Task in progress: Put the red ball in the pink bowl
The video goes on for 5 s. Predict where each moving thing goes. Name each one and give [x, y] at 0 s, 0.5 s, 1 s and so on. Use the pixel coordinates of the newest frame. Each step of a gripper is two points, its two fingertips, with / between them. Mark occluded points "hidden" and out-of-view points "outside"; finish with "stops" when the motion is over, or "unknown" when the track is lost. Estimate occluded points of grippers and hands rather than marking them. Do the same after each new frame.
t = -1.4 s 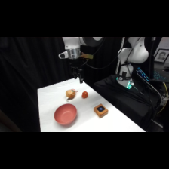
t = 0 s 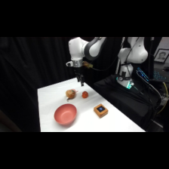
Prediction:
red ball: [85, 95] [85, 95] [85, 95] [85, 95] [85, 95] [85, 95] [85, 93] [85, 89] [82, 86] [79, 85] [73, 89]
gripper: [78, 81]/[82, 85] [81, 84]/[84, 89] [82, 87]/[85, 91] [83, 90]/[85, 95] [83, 91]/[85, 96] [83, 94]/[84, 96] [84, 94]/[84, 94] [84, 89]/[84, 90] [82, 86]/[82, 86] [78, 86]/[78, 86] [72, 89]/[72, 90]

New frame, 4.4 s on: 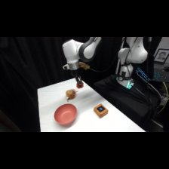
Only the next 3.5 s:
red ball: [80, 85] [74, 88] [67, 91] [63, 97] [64, 103] [65, 108] [65, 112] [66, 115]
gripper: [79, 86]/[79, 86] [73, 89]/[73, 89] [66, 92]/[67, 92] [63, 97]/[63, 98] [63, 103]/[63, 104] [64, 109]/[64, 110] [63, 109]/[65, 115] [62, 104]/[64, 112]

